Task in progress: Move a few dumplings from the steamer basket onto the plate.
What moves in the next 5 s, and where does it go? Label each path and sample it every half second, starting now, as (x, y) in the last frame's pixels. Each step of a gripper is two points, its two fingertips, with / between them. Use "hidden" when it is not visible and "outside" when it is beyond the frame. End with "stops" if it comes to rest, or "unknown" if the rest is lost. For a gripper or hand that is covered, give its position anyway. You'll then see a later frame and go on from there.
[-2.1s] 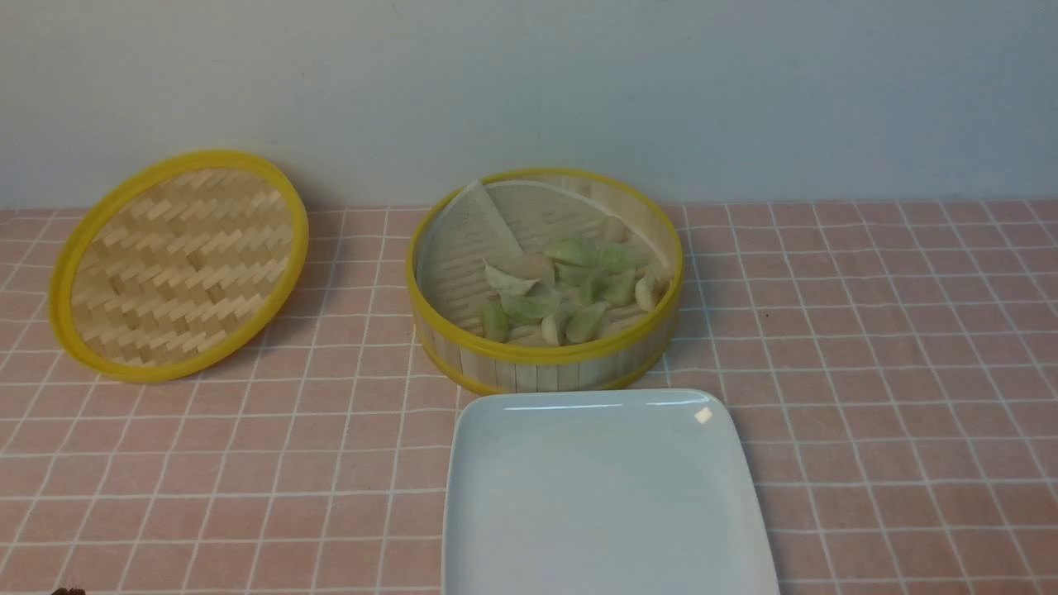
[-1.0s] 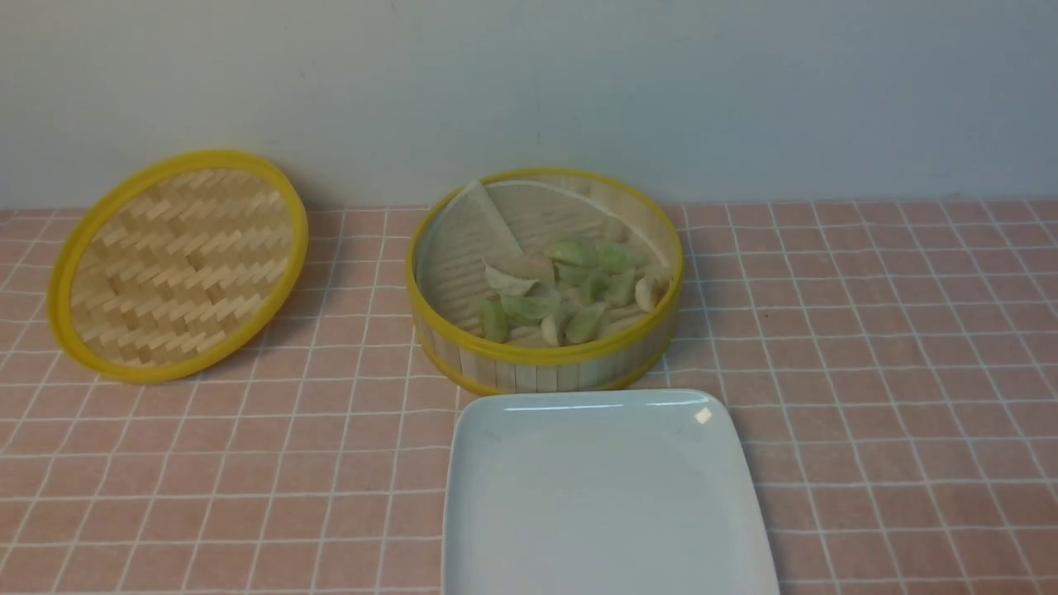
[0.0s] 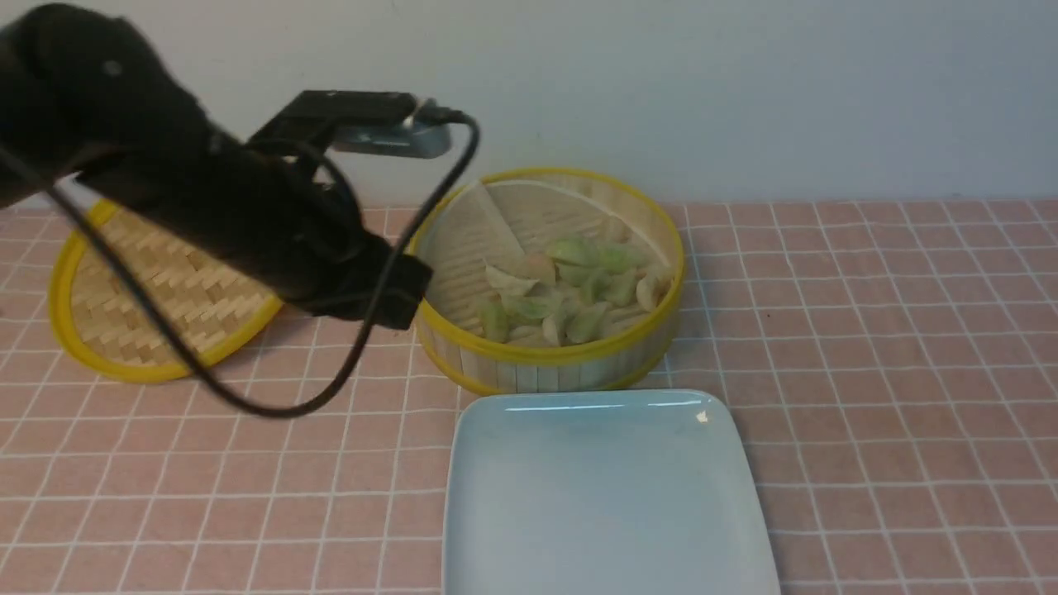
green dumpling: (493, 319) (493, 319) (493, 319) (490, 314) (477, 292) (509, 383) (553, 502) (583, 574) stops
green dumpling: (618, 258) (618, 258) (618, 258) (618, 258) (618, 258) (618, 258) (618, 258) (618, 258) (618, 258) (622, 240) (630, 196)
robot's left gripper: (402, 319)/(402, 319) (478, 280)/(478, 280) (462, 292)/(510, 314) (478, 307)/(494, 315) (474, 221)/(494, 229) (525, 483)/(549, 502) (506, 394)/(525, 406) (324, 353)/(324, 353) (247, 421)/(247, 421) (228, 425)/(228, 425) (238, 403)/(238, 403)
robot's right gripper: outside outside outside outside outside (1043, 442)/(1043, 442) (847, 261)/(847, 261) (632, 230)/(651, 219) (595, 260)/(628, 236) (613, 260)/(629, 249) (599, 134)/(621, 128)

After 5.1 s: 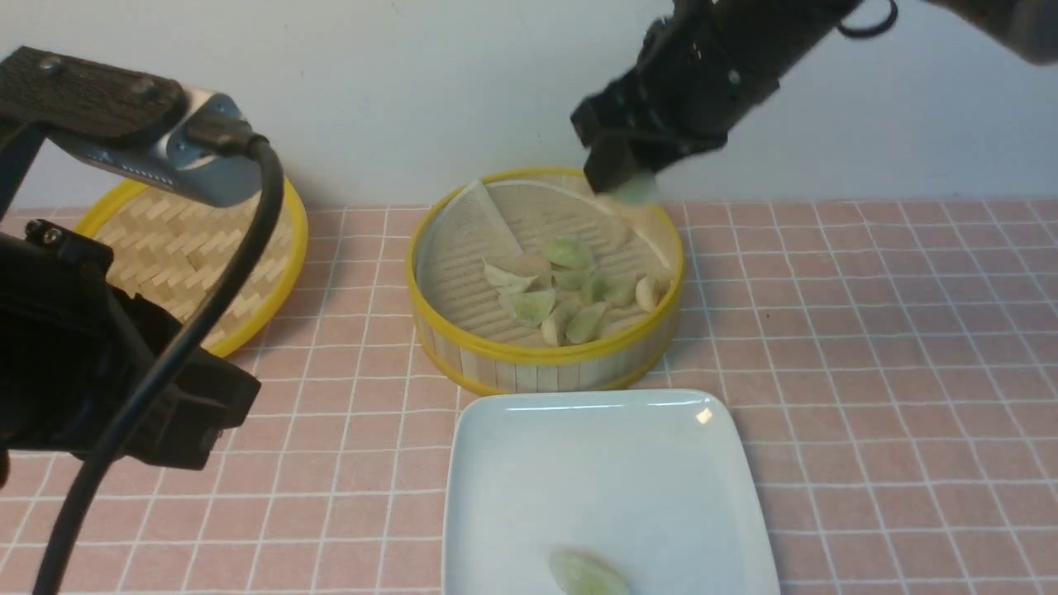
green dumpling: (632, 187) (643, 488) (630, 529) stops
robot's left gripper: (239, 402)/(239, 402) (253, 424)/(253, 424) (252, 424)/(252, 424) (192, 375)/(192, 375) (175, 331)/(175, 331) outside outside (33, 572)/(33, 572) outside stops
robot's right gripper: (595, 183)/(619, 177) (605, 475)/(635, 462) (635, 380)/(674, 367) outside outside outside outside outside outside outside outside

